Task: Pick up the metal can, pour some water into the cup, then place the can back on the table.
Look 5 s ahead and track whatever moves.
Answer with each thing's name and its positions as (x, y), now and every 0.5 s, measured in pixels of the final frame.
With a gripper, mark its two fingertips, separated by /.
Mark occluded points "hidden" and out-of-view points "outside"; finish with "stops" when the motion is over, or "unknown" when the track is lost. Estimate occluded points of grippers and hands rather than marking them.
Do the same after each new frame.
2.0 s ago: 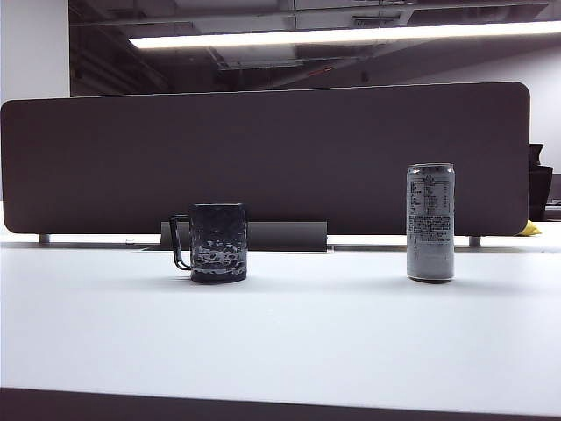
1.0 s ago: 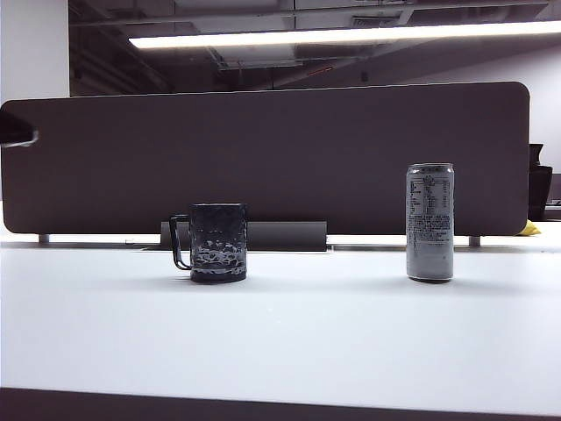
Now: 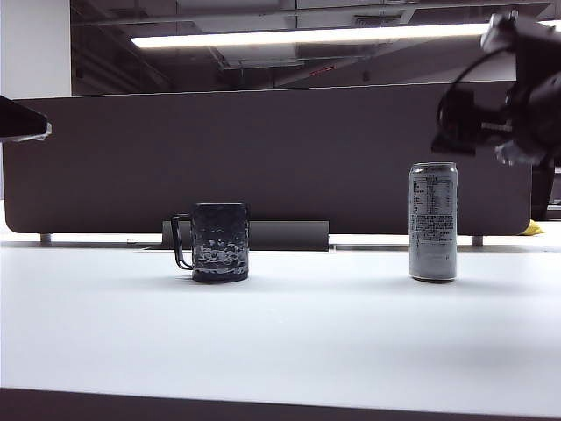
silver metal can: (431, 223) (431, 223) (431, 223) (431, 223) (434, 223) (435, 223) (434, 222) (402, 210) (347, 189) (314, 167) (289, 153)
robot's left gripper: (48, 125)/(48, 125) (48, 125)/(48, 125) (48, 125)/(48, 125) (48, 125)/(48, 125) (48, 125)/(48, 125) (48, 125)/(48, 125) (48, 125)/(48, 125) (48, 125)/(48, 125) (48, 125)/(48, 125) (45, 127)/(45, 127) (7, 139)/(7, 139)
robot's right gripper: (431, 149)/(494, 157) (404, 206)/(462, 212) (394, 197)/(449, 202) (395, 199)/(448, 204) (402, 203)/(442, 206) (406, 203)/(438, 206) (404, 203)/(436, 205) (374, 190)/(403, 192) (314, 177)/(341, 174) (284, 153)/(310, 148) (254, 143)/(279, 135)

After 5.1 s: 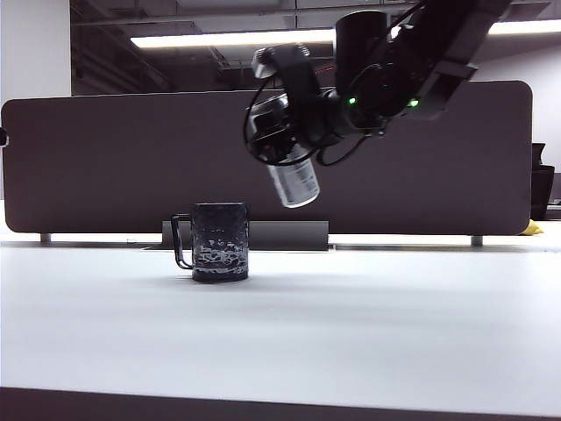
silver metal can: (284, 151) (263, 161) (260, 167) (263, 169) (267, 170) stops
robot's right gripper: (248, 146)/(273, 137) (225, 157)/(248, 144) (224, 170)/(246, 153) (230, 176)/(249, 155) (235, 178)/(251, 155) (236, 179)/(250, 154) (236, 179)/(248, 153) stops

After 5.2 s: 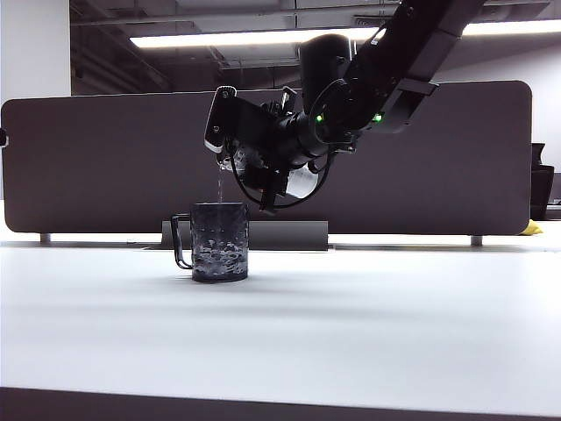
silver metal can: (267, 168) (267, 168) (267, 167) (267, 167) (267, 167) (266, 161) (283, 146) (328, 127) (400, 154) (433, 188) (434, 209)
robot's right gripper: (237, 181)/(244, 151) (237, 181)/(244, 151) (237, 181)/(244, 151) (237, 181)/(244, 151) (237, 181)/(244, 151) (236, 180)/(245, 151) (237, 150)/(259, 131) (291, 122)/(318, 117) (380, 140)/(410, 145) (399, 175)/(430, 180) (400, 202)/(431, 208)

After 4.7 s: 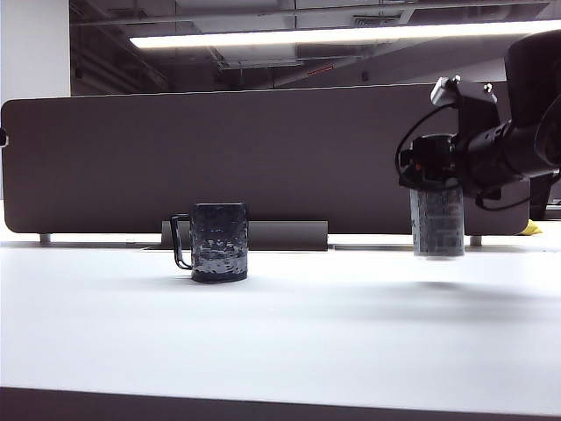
silver metal can: (437, 197) (433, 218) (432, 224) stops
robot's left gripper: (7, 139)/(7, 139) (4, 140)/(4, 140) (4, 140)/(4, 140) outside outside stops
robot's right gripper: (400, 181)/(432, 186) (399, 202)/(430, 208) (392, 197)/(436, 205) (391, 110)/(433, 122) outside outside outside outside outside outside outside

